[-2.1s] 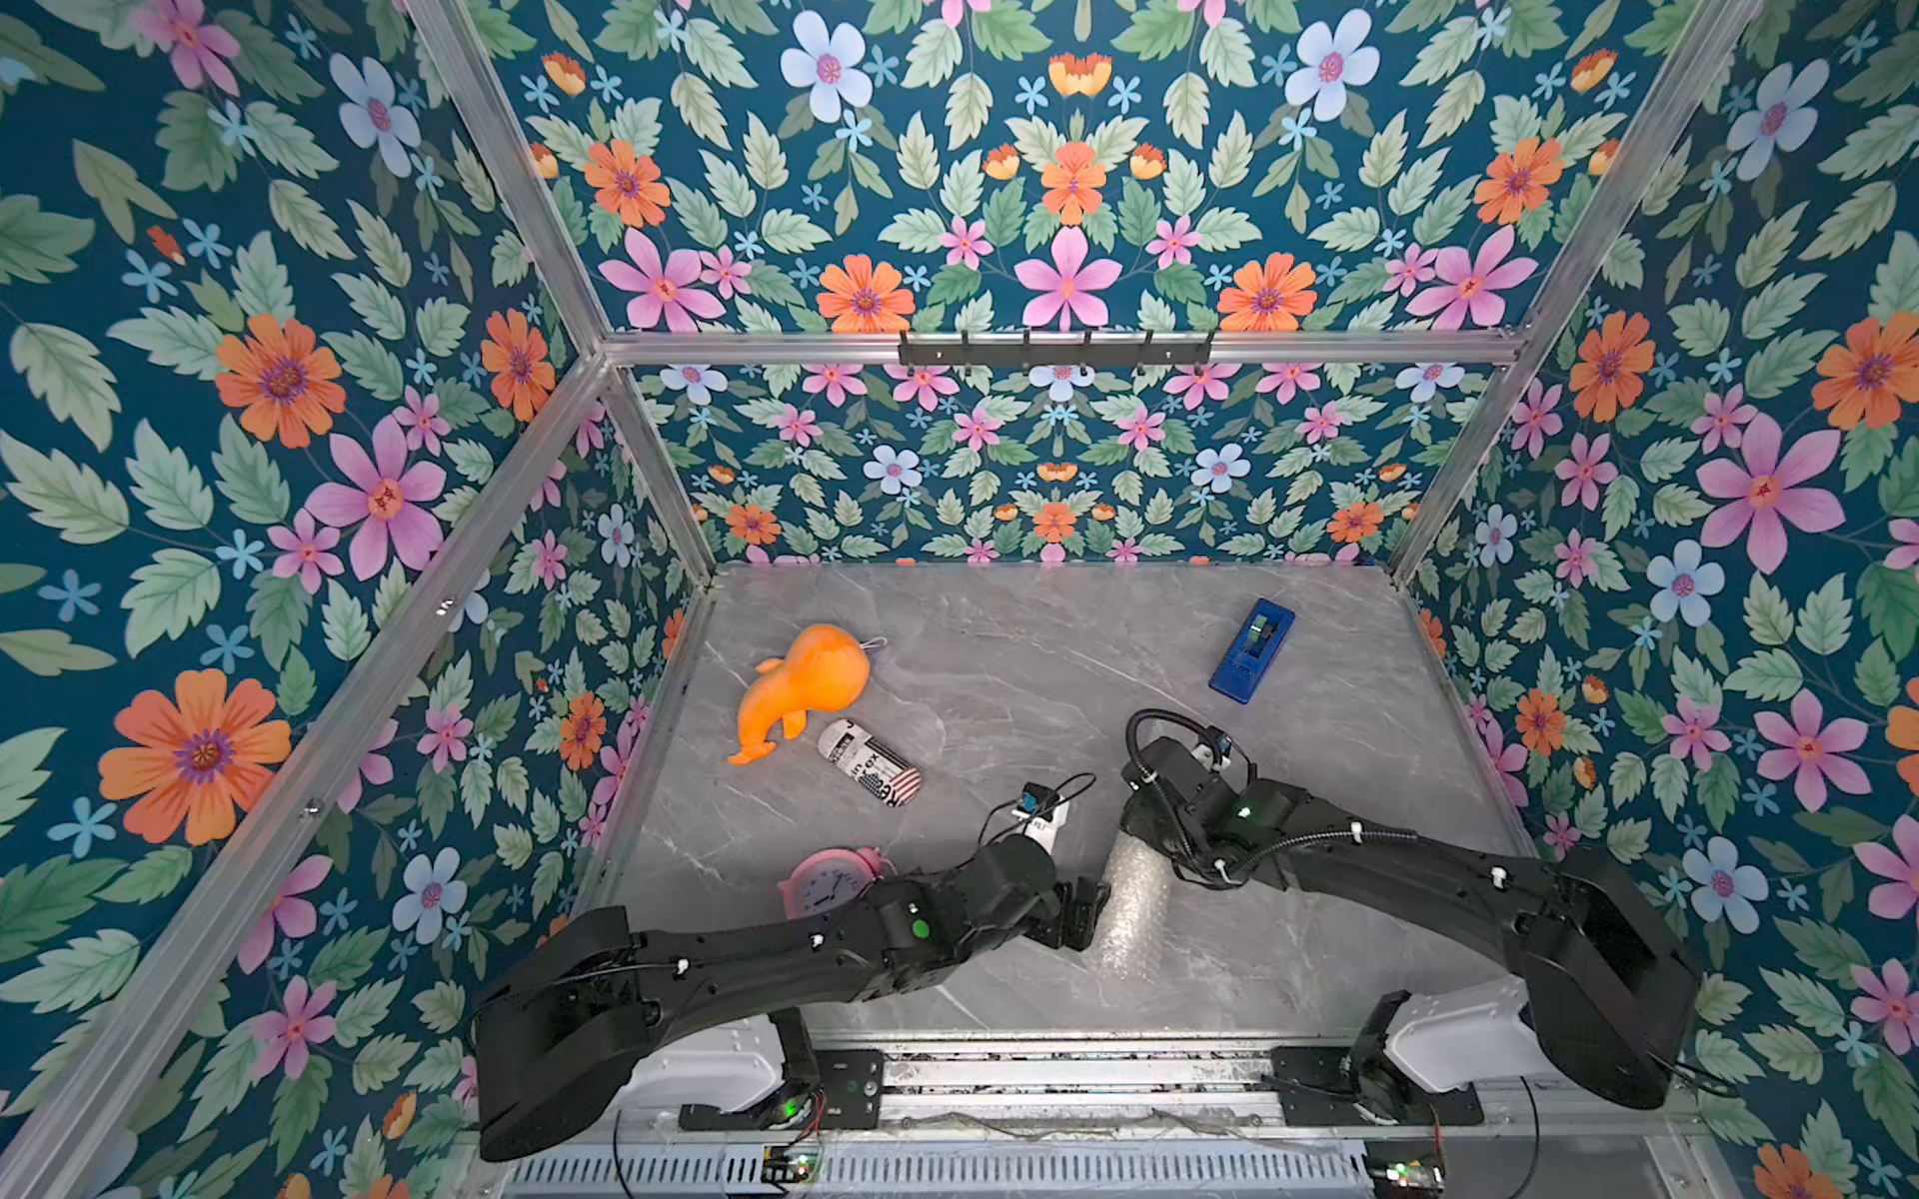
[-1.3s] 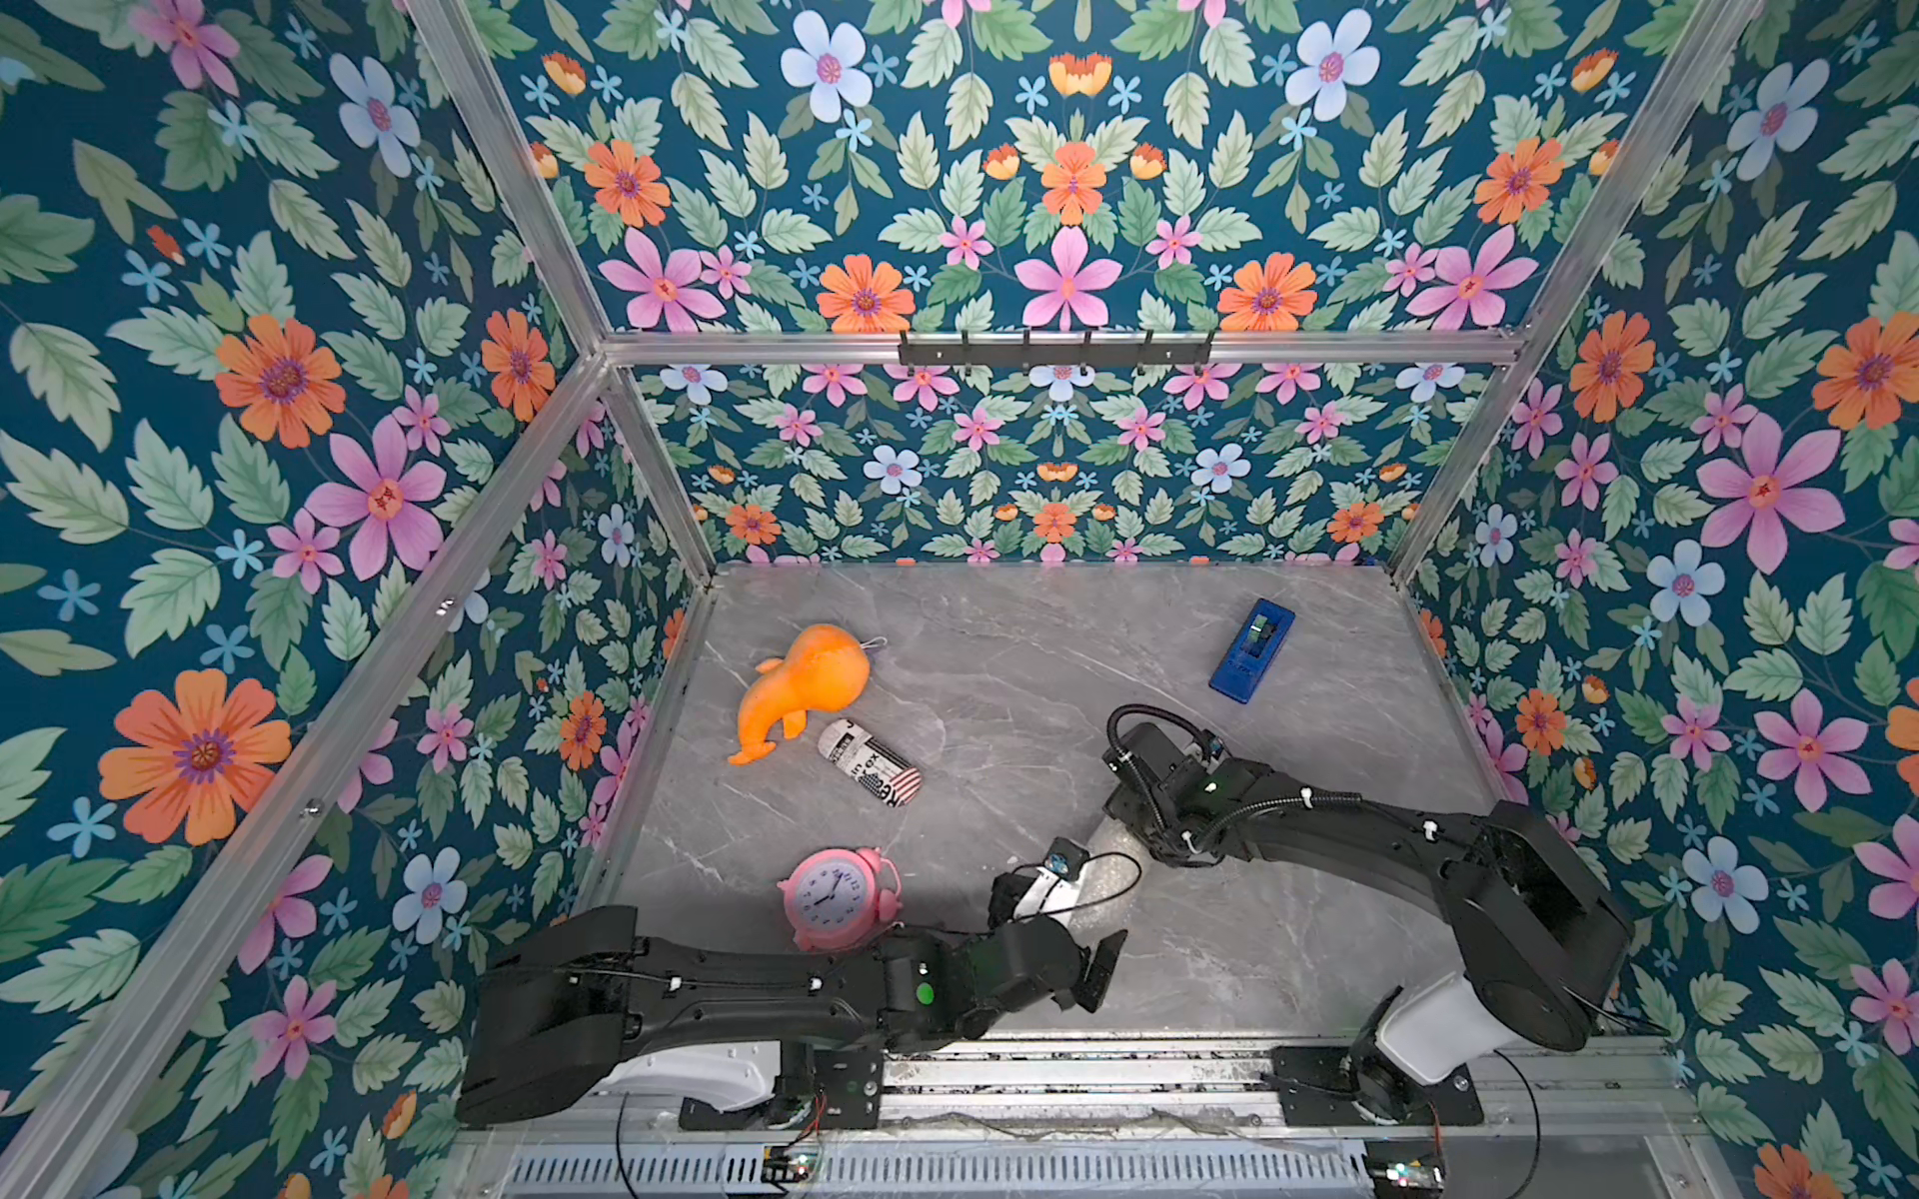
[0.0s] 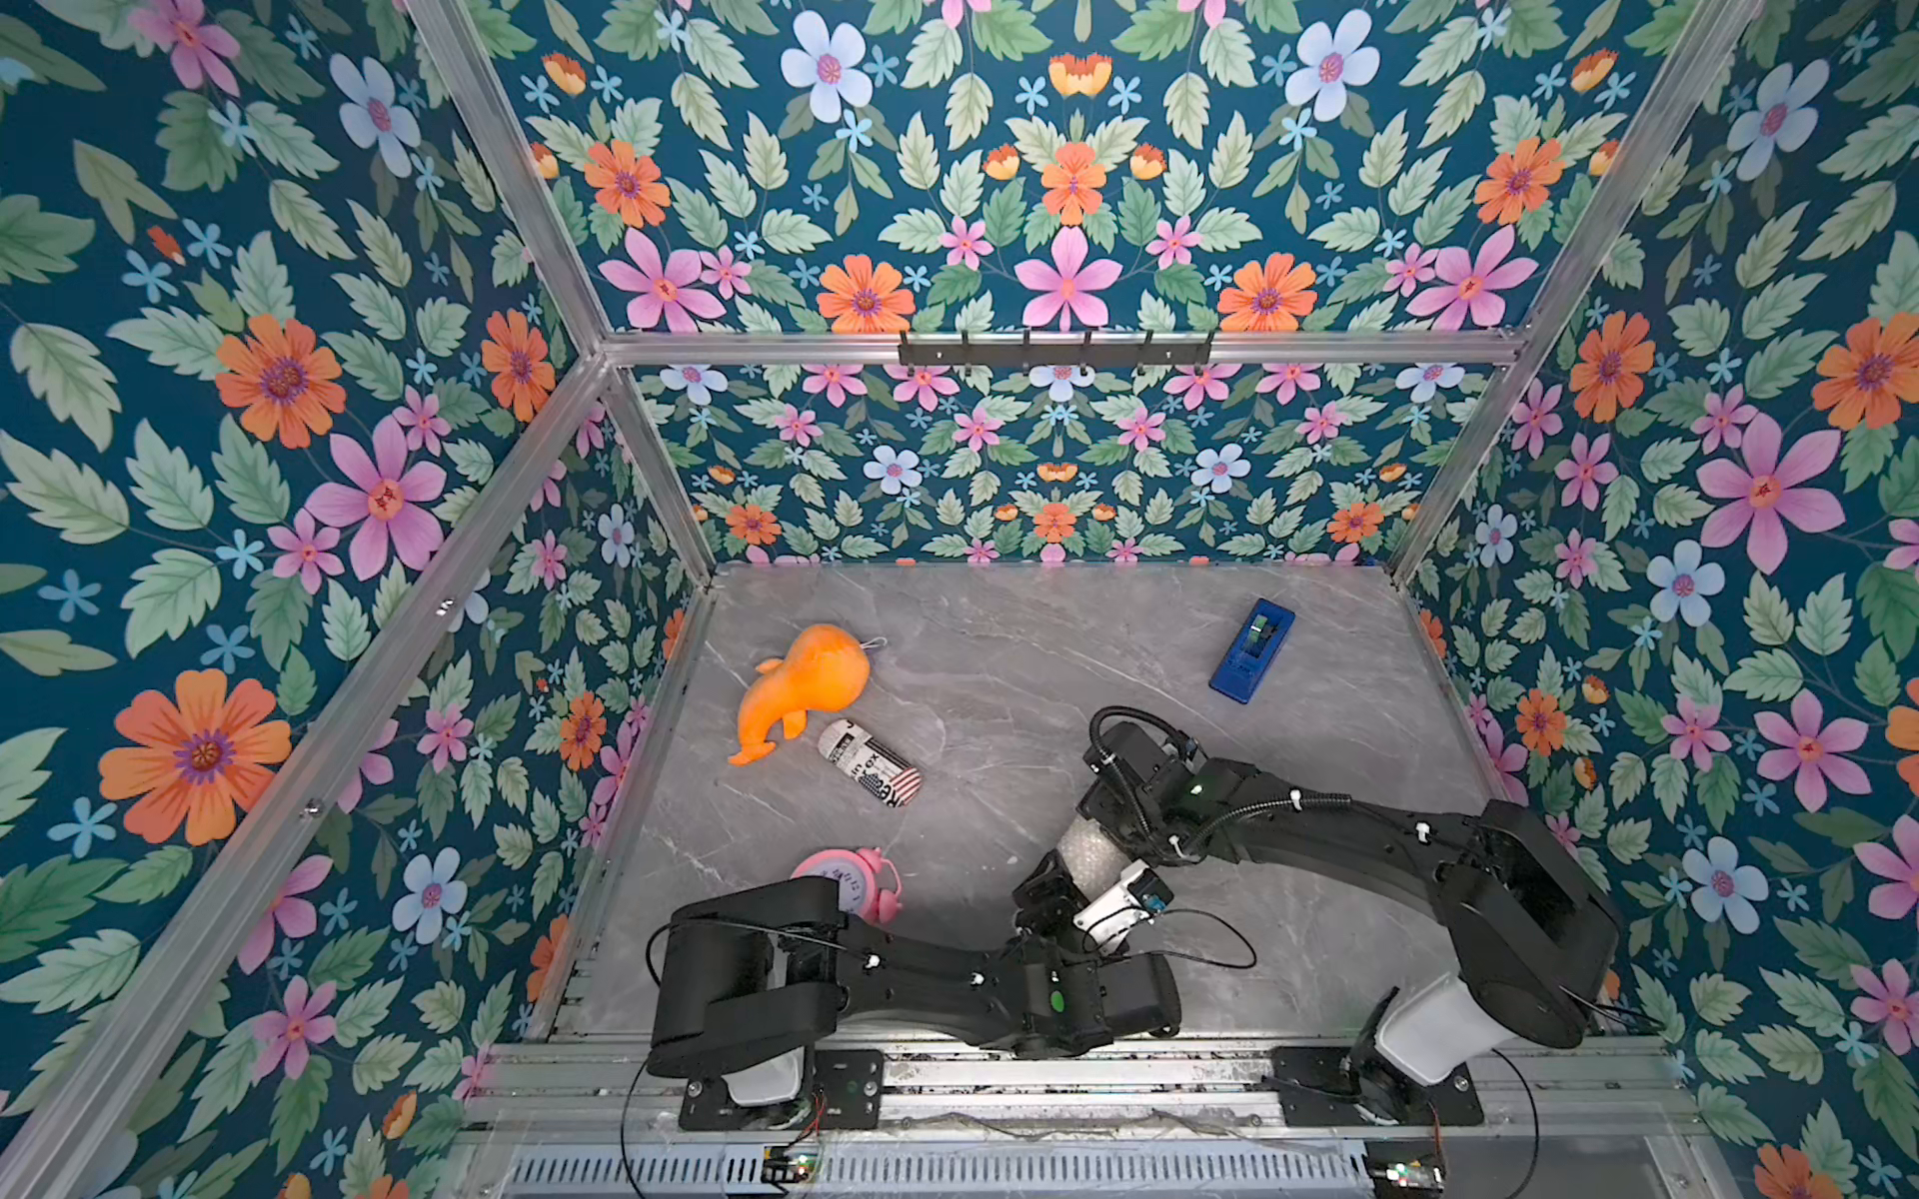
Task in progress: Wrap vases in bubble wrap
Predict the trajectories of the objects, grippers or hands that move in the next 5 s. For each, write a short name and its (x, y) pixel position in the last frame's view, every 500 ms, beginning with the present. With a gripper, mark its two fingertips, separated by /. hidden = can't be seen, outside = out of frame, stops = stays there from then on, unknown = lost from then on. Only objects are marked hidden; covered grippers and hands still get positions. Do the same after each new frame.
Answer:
bubble-wrapped vase: (1097, 845) (1097, 839) (1094, 794) (1094, 784) (1094, 774) (1096, 784) (1098, 821) (1088, 833) stops
robot's left gripper: (1054, 854)/(1093, 899) (1051, 854)/(1079, 883) (1029, 860)/(1069, 883) (1063, 853)/(1096, 864) (1080, 838)/(1104, 842) (1066, 834)/(1104, 841) (1009, 835)/(1069, 860) (1038, 850)/(1081, 874) (1055, 859)/(1084, 875) (1000, 839)/(1065, 865) (1025, 845)/(1074, 862)
robot's right gripper: (1087, 802)/(1121, 832) (1092, 787)/(1126, 819) (1109, 734)/(1155, 786) (1112, 766)/(1153, 812) (1066, 750)/(1095, 789) (1062, 756)/(1083, 780) (1071, 804)/(1107, 824) (1060, 822)/(1097, 840) (1054, 817)/(1090, 835) stops

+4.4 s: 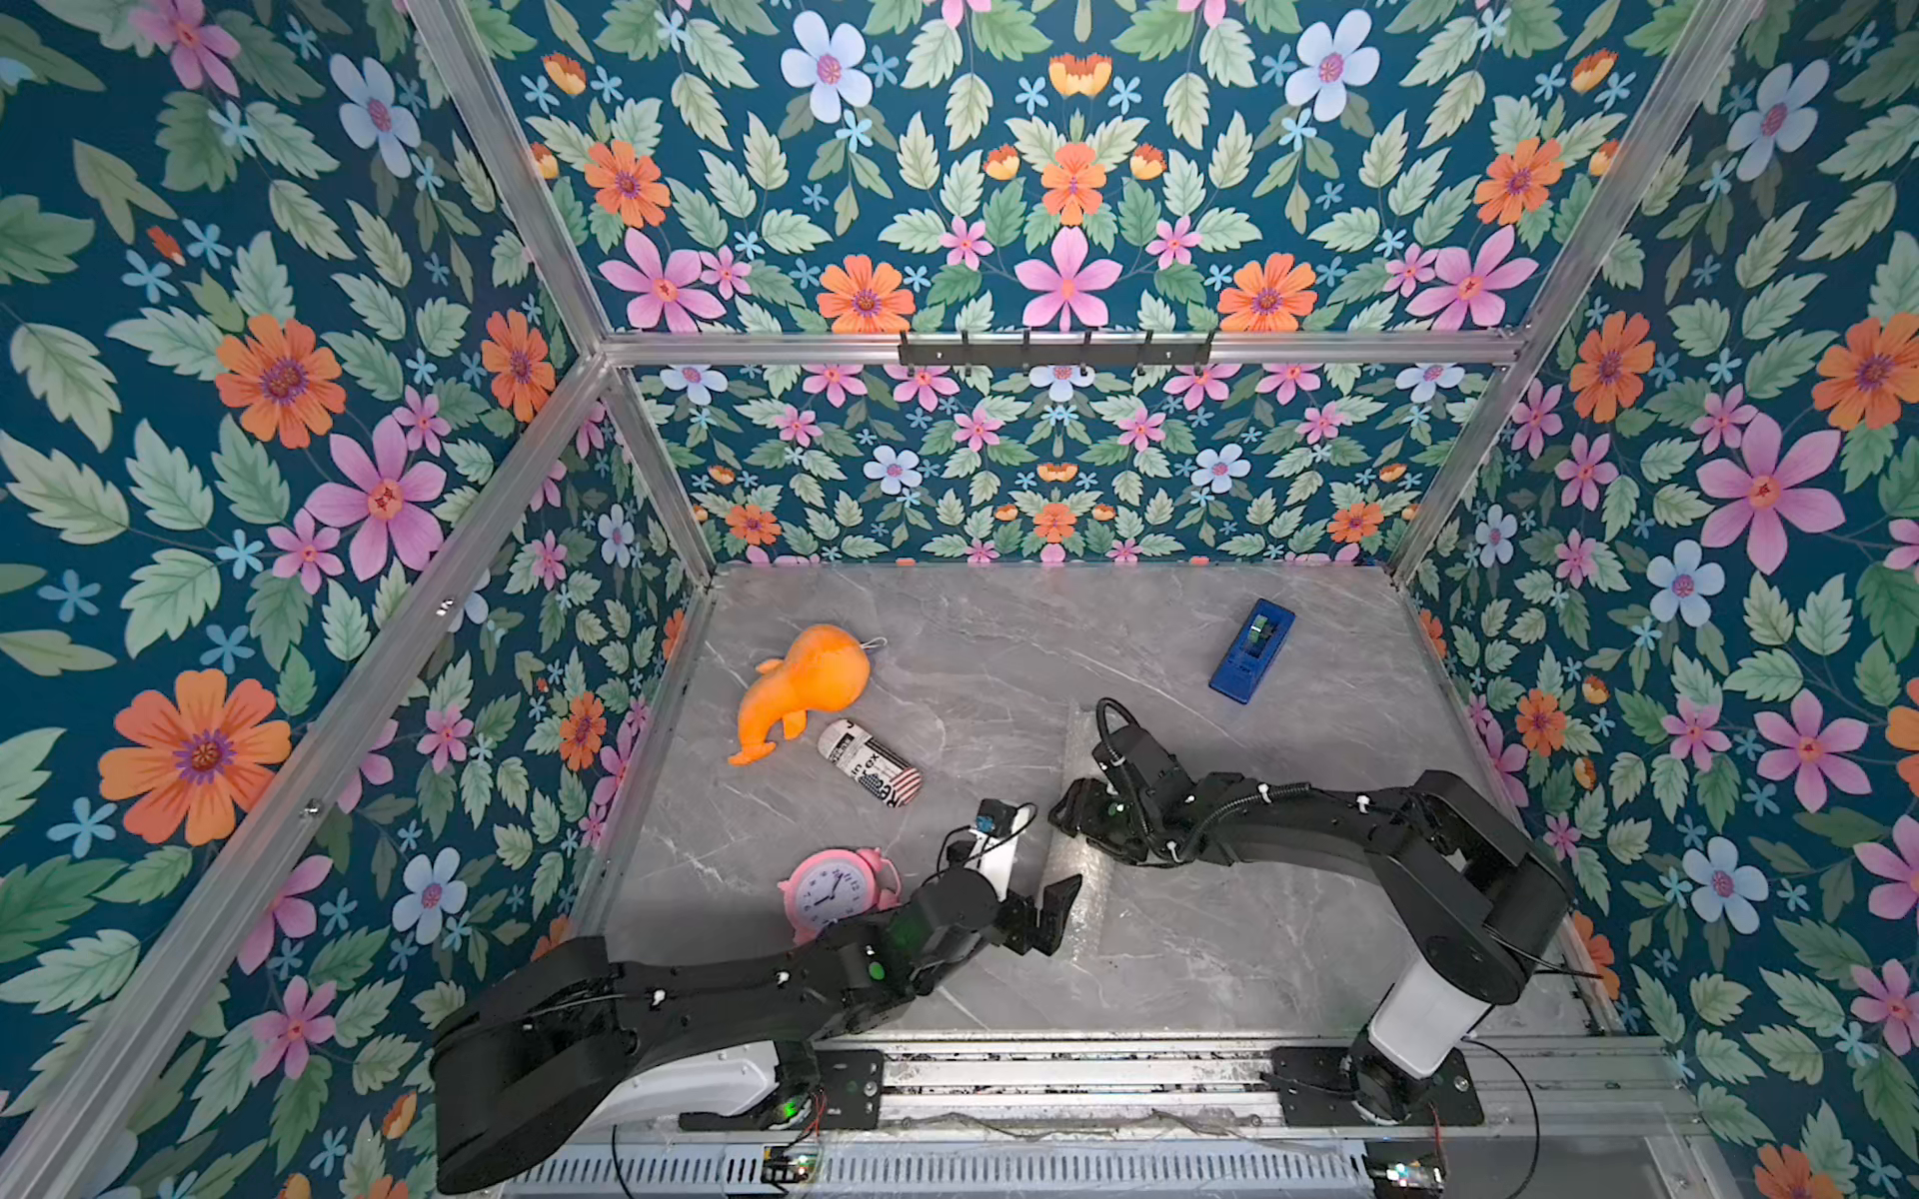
robot's left gripper: (1010, 844)/(1077, 876) (1022, 844)/(1072, 862) (1033, 845)/(1076, 858) (1041, 842)/(1083, 853) (1049, 839)/(1087, 849) (1051, 840)/(1088, 849) (1053, 840)/(1089, 849) (1063, 844)/(1097, 853) stops
robot's right gripper: (1054, 816)/(1089, 834) (1047, 822)/(1081, 836) (1047, 821)/(1083, 833) (1041, 812)/(1093, 829) (1051, 807)/(1115, 828) (1086, 779)/(1140, 795) (1275, 704)/(1290, 719) (1268, 643)/(1276, 654) (1255, 638)/(1262, 650) (1242, 642)/(1247, 652) (1242, 645)/(1242, 646)

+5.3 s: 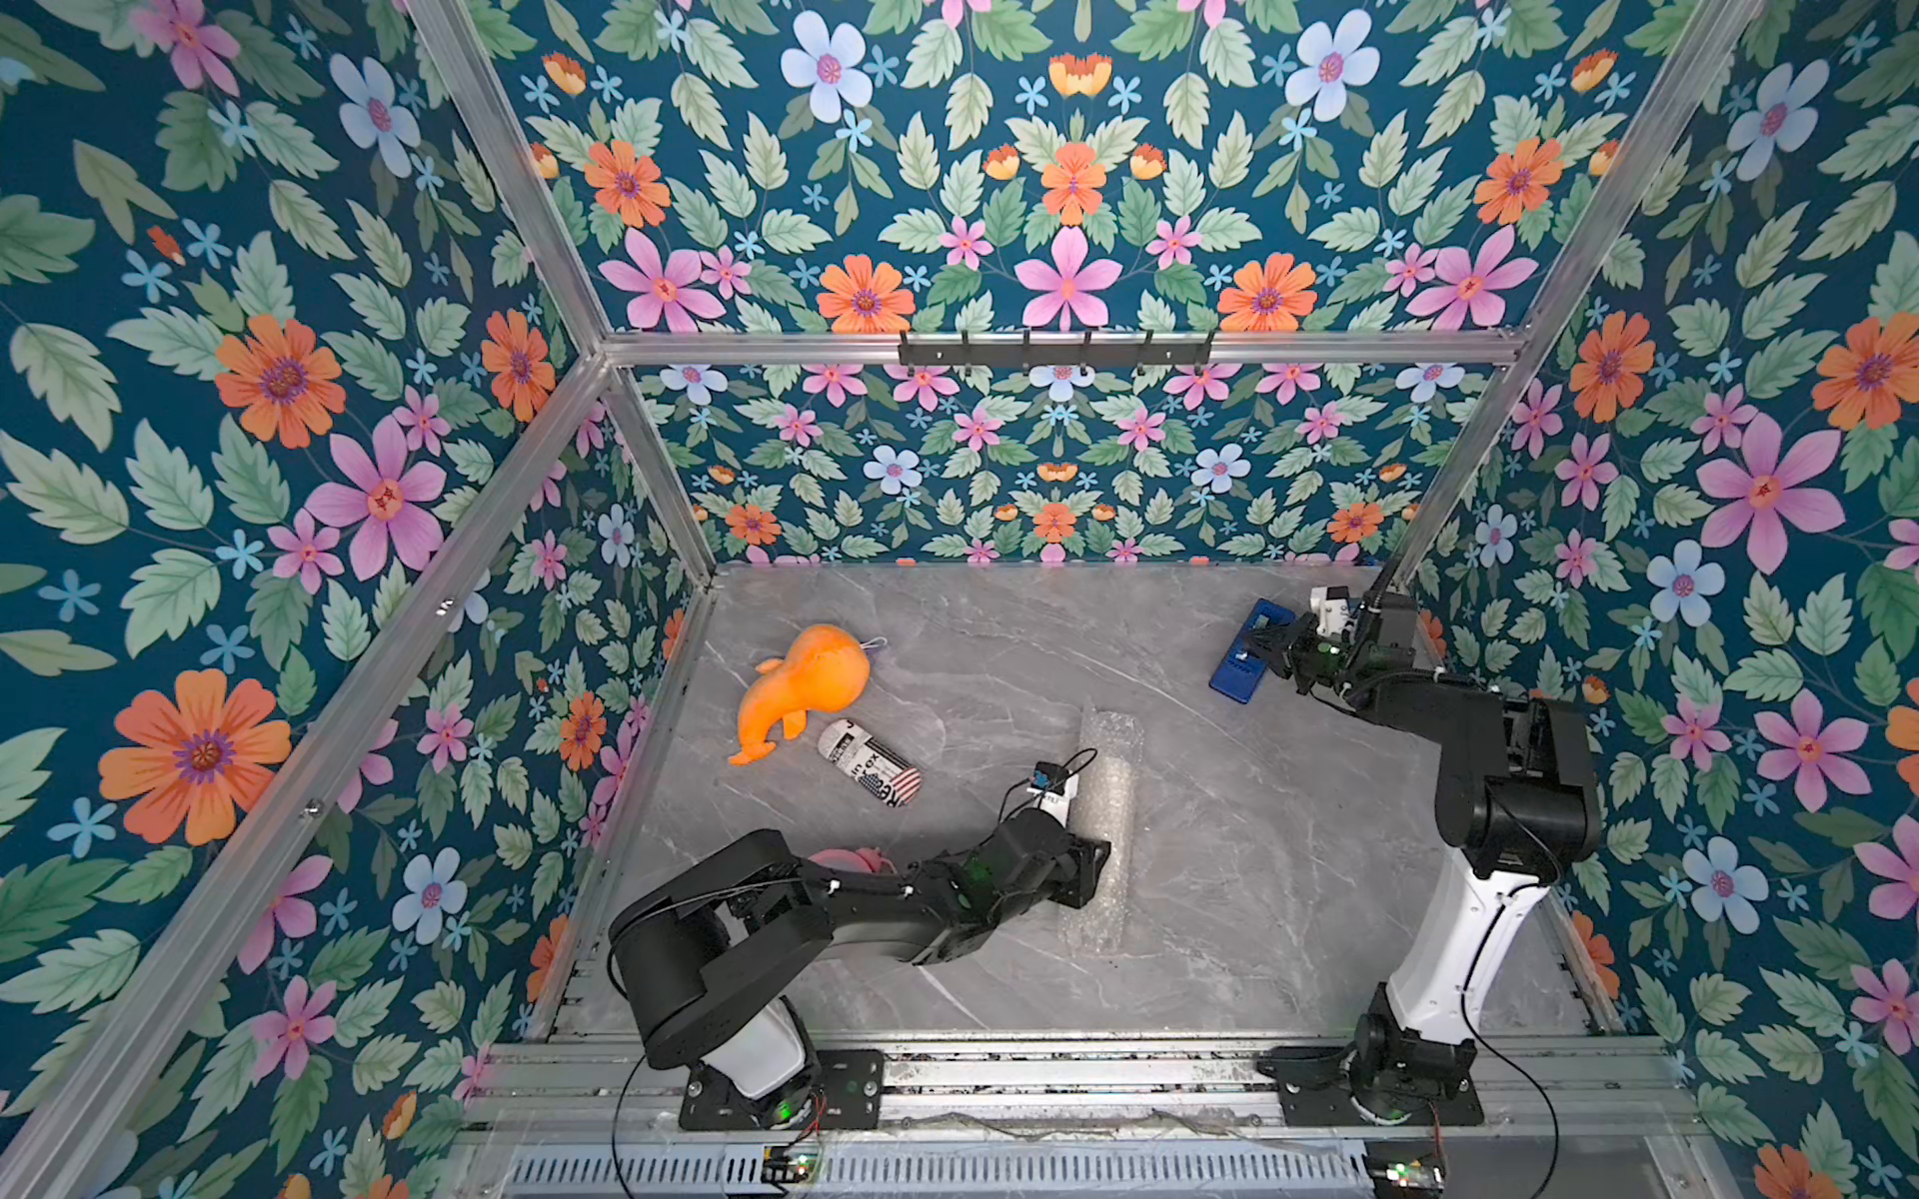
robot's right gripper: (1247, 632)/(1247, 633) (1232, 652)/(1232, 653) (1223, 691)/(1223, 692) (1224, 708)/(1224, 709) (1223, 709)/(1224, 710) (1226, 718)/(1227, 719) (1218, 695)/(1250, 722) (1267, 671)/(1290, 692) (1251, 644)/(1260, 660) (1244, 639)/(1248, 648) (1246, 643)/(1246, 644)

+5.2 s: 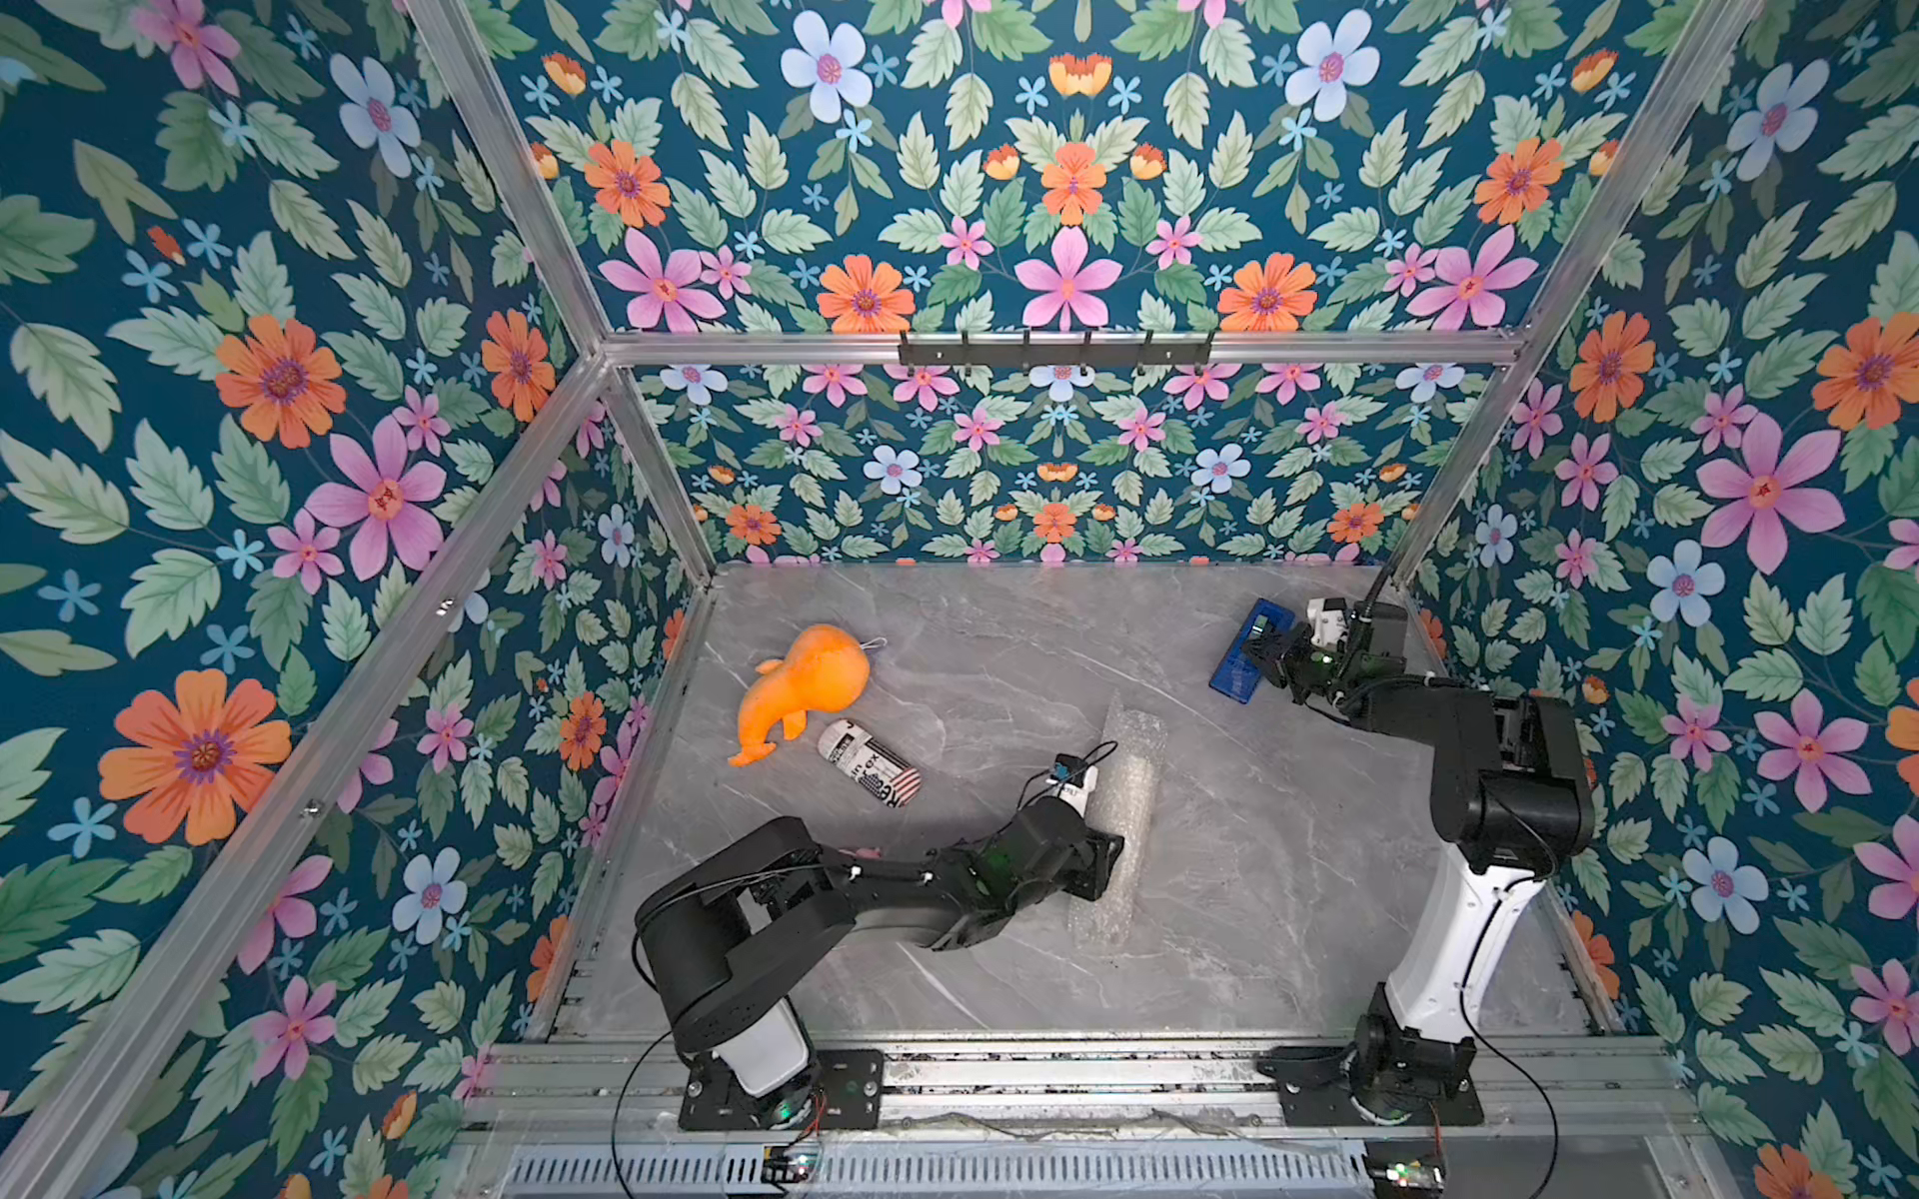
robot's right gripper: (1246, 642)/(1246, 642) (1239, 638)/(1239, 638) (1226, 656)/(1226, 656) (1221, 683)/(1221, 684) (1224, 694)/(1224, 694) (1228, 692)/(1228, 693) (1225, 706)/(1226, 707) (1210, 679)/(1210, 679) (1175, 786)/(1176, 786) (1162, 806)/(1162, 806) (1142, 784)/(1142, 784)

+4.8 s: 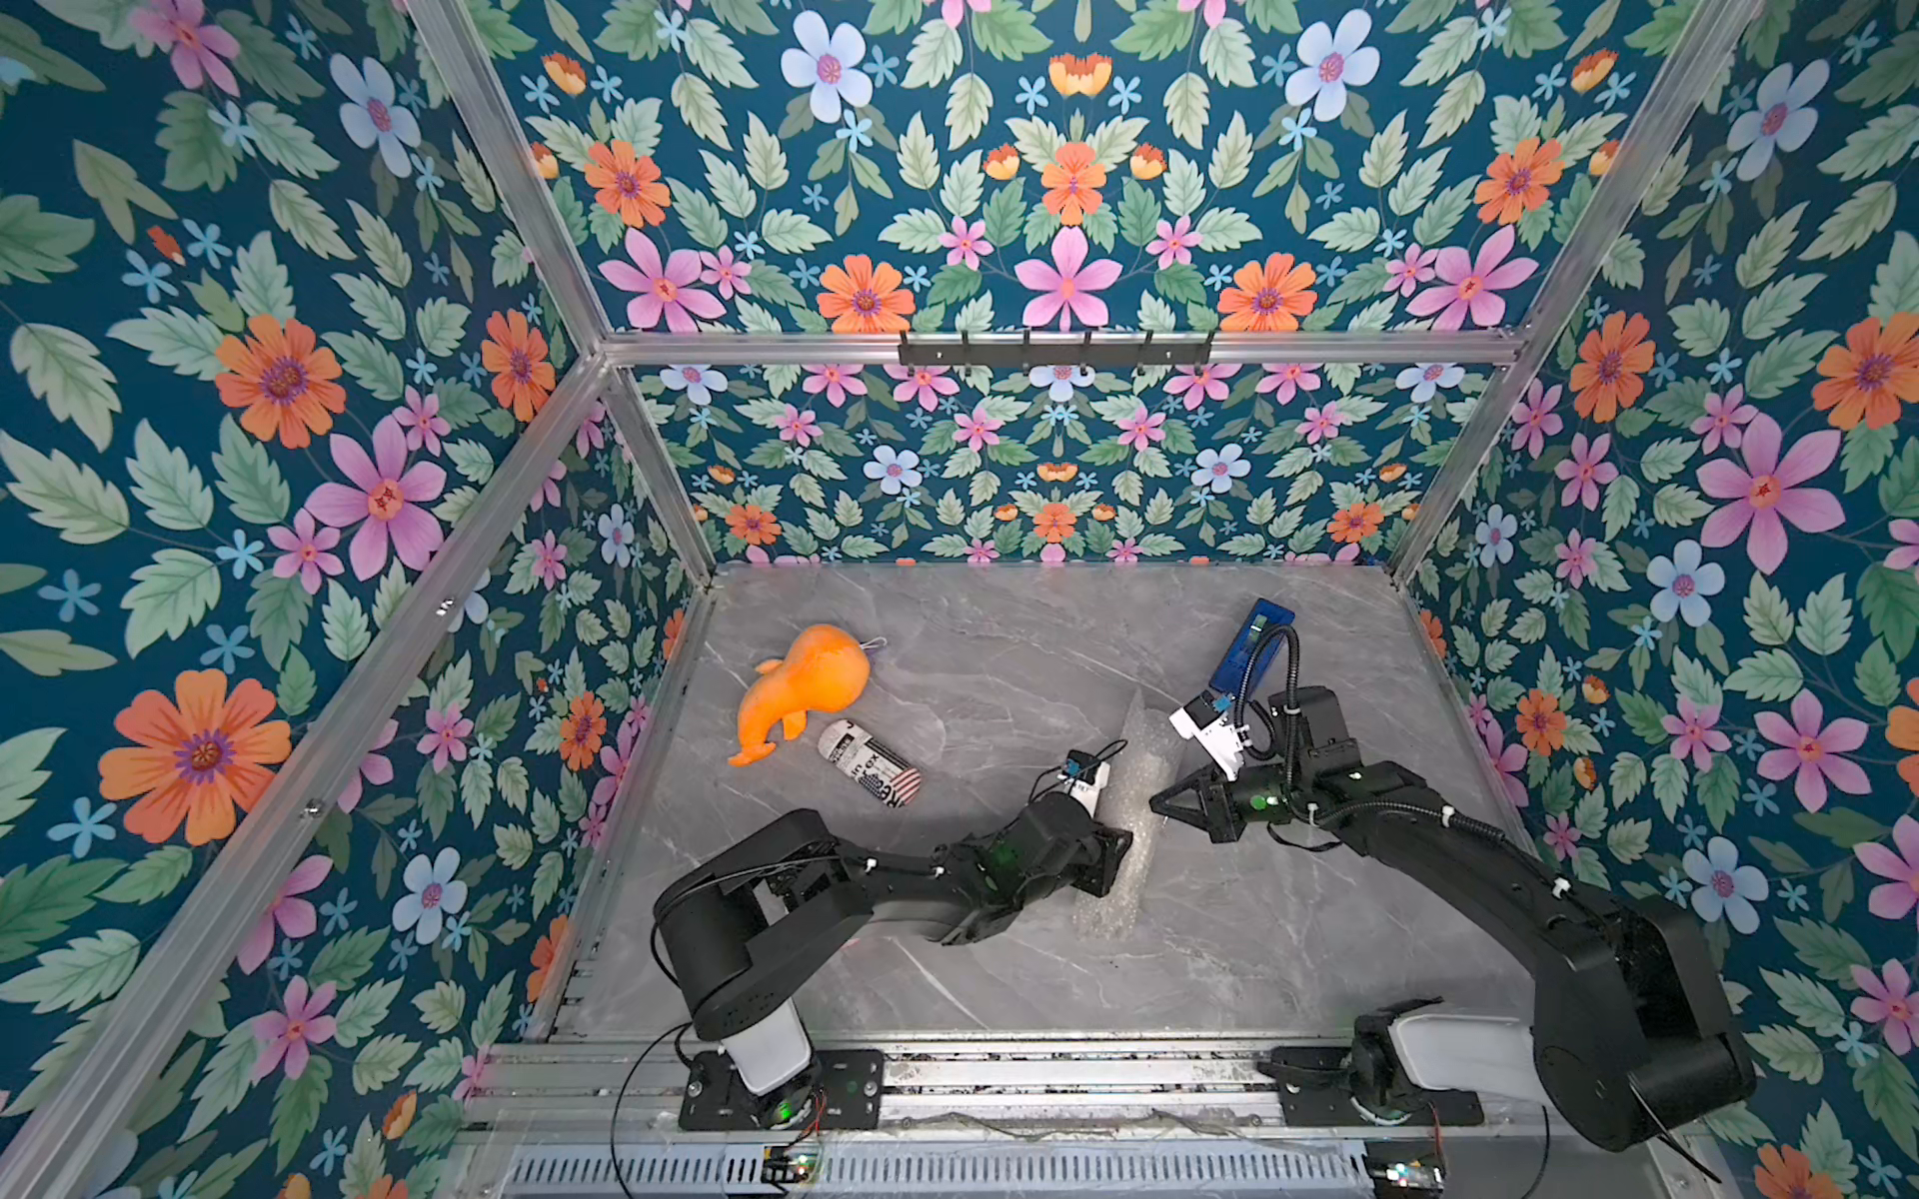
robot's right gripper: (1150, 802)/(1151, 802) (1132, 765)/(1132, 765) (1117, 755)/(1117, 755) (1113, 748)/(1113, 747) (1111, 745)/(1115, 740) (1113, 741)/(1120, 733) (1106, 730)/(1123, 710) (1100, 681)/(1121, 658) (1172, 621)/(1183, 620) (1120, 747)/(1123, 749) (1117, 785)/(1120, 786)

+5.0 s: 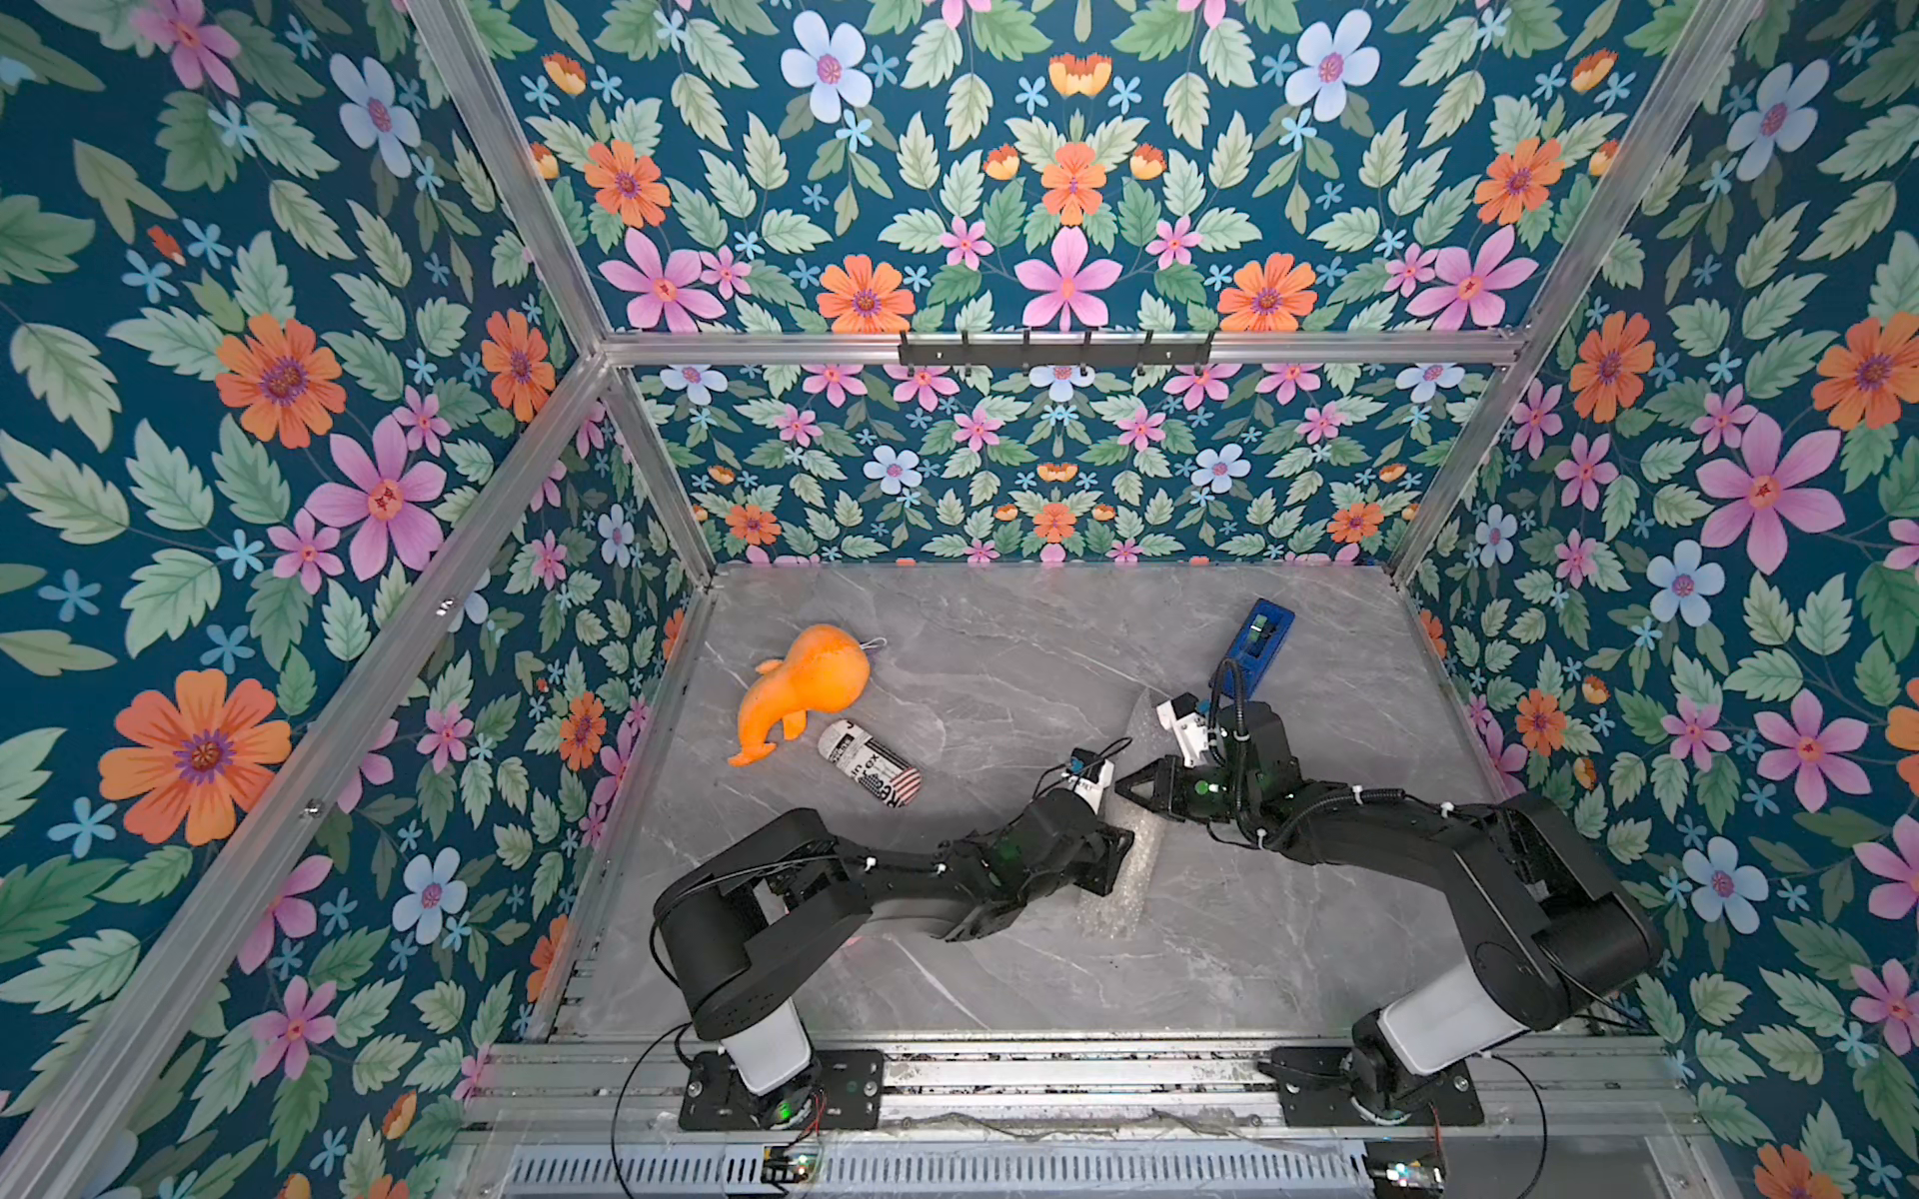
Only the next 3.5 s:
robot's left gripper: (1106, 832)/(1129, 841) (1103, 833)/(1126, 841) (1095, 831)/(1130, 844) (1088, 788)/(1157, 809) (830, 711)/(918, 711) (706, 780)/(784, 754) (744, 752)/(821, 739) (749, 726)/(824, 714)
robot's right gripper: (1117, 785)/(1120, 786) (1115, 781)/(1117, 782) (1135, 717)/(1151, 721) (1200, 741)/(1240, 742) (1267, 755)/(1328, 753) (1295, 768)/(1375, 779) (1282, 744)/(1355, 750) (1277, 730)/(1346, 736)

